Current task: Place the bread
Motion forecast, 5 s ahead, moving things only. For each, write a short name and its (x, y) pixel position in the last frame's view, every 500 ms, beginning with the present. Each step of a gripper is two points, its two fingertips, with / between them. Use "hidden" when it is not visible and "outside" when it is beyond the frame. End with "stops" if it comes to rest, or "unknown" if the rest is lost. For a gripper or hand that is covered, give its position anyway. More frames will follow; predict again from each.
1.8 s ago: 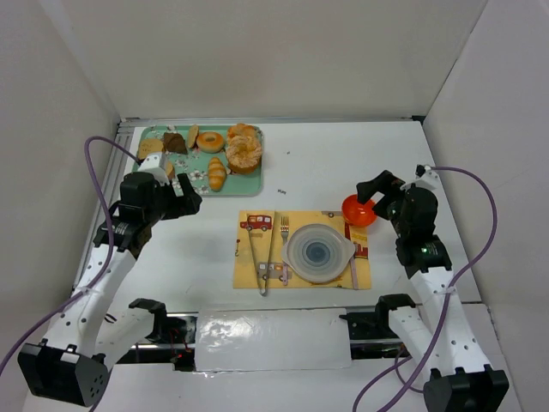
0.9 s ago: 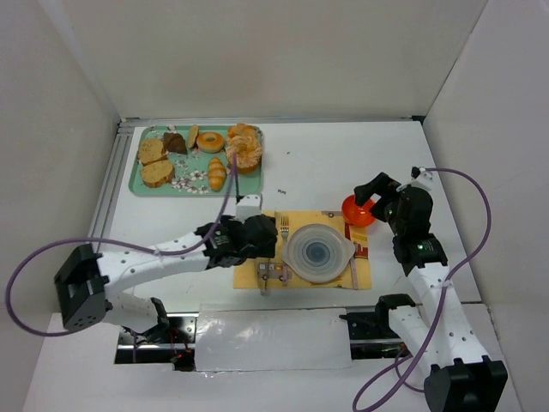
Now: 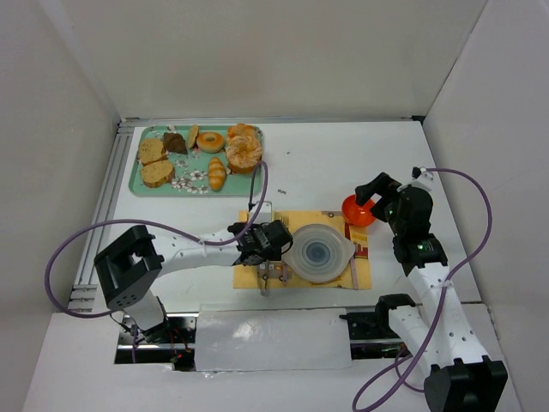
metal tongs: (262, 254) (262, 254) (263, 254) (255, 240) (234, 221) (189, 203) (163, 184) (165, 162) (177, 151) (188, 147) (193, 150)
robot's left gripper: (247, 249)/(272, 250) (251, 250)/(274, 251) (252, 252)/(272, 253) (247, 250)/(262, 250) (229, 223)/(244, 221) (188, 208)/(202, 202) (153, 204)/(165, 195) (161, 172)/(173, 166) (174, 150)/(186, 147) (182, 141)/(195, 140) (195, 158)/(207, 156)

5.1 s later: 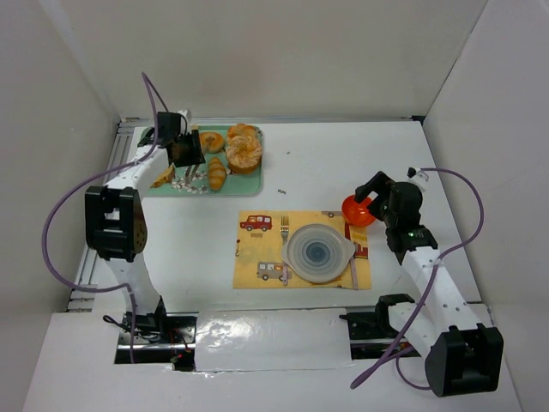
metal tongs: (192, 152) (168, 160) (166, 170) (170, 170) (173, 170) (173, 178) (177, 180) (226, 207) (270, 241) (290, 263) (296, 268)
bread slice: (157, 173) (157, 173) hidden hidden hidden hidden hidden hidden (303, 214) (321, 244) (323, 252)
robot's left gripper: (192, 162)/(204, 160) (164, 168)/(177, 164) (160, 185)/(174, 183) (164, 184)/(177, 183) (167, 183)/(180, 182) (170, 188)/(176, 188) (172, 184)/(177, 184) (213, 189)/(218, 191) (275, 246)/(278, 251) (290, 262)/(293, 267) (295, 272)/(298, 276)
robot's right gripper: (358, 189)/(382, 204) (355, 189)/(379, 205) (354, 191)/(377, 206) (354, 191)/(377, 207) (354, 193)/(377, 208) (353, 193)/(376, 208) (354, 192)/(377, 207) (362, 188)/(385, 206) (384, 185)/(405, 207) (384, 190)/(405, 212) (380, 195)/(402, 217)

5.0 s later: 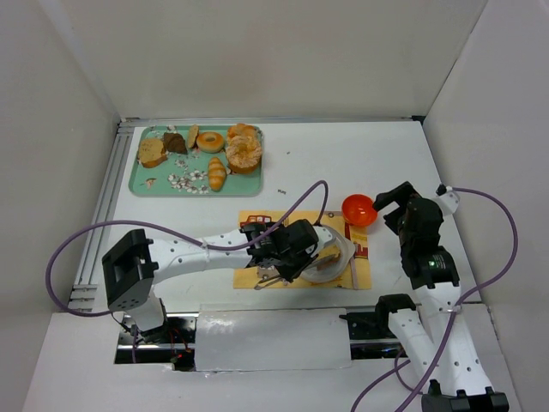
metal tongs: (296, 268) (298, 266) (297, 261) (268, 243) (246, 244) (253, 244) (257, 246) (264, 250) stops
robot's left gripper: (295, 272)/(298, 276) (298, 270)/(303, 276) (296, 265)/(303, 275) (274, 238)/(285, 245) (236, 246)/(246, 245) (252, 242)/(261, 240) (254, 244)/(263, 243) (254, 248)/(272, 245) (249, 228)/(276, 224) (224, 186)/(254, 188) (216, 205)/(243, 207)
robot's right gripper: (380, 195)/(402, 217) (379, 198)/(401, 220) (379, 199)/(401, 220) (376, 201)/(398, 222) (368, 203)/(390, 223) (365, 206)/(387, 226) (363, 209)/(385, 228) (362, 209)/(385, 228) (360, 210)/(384, 227) (363, 192)/(388, 208) (364, 191)/(390, 205)

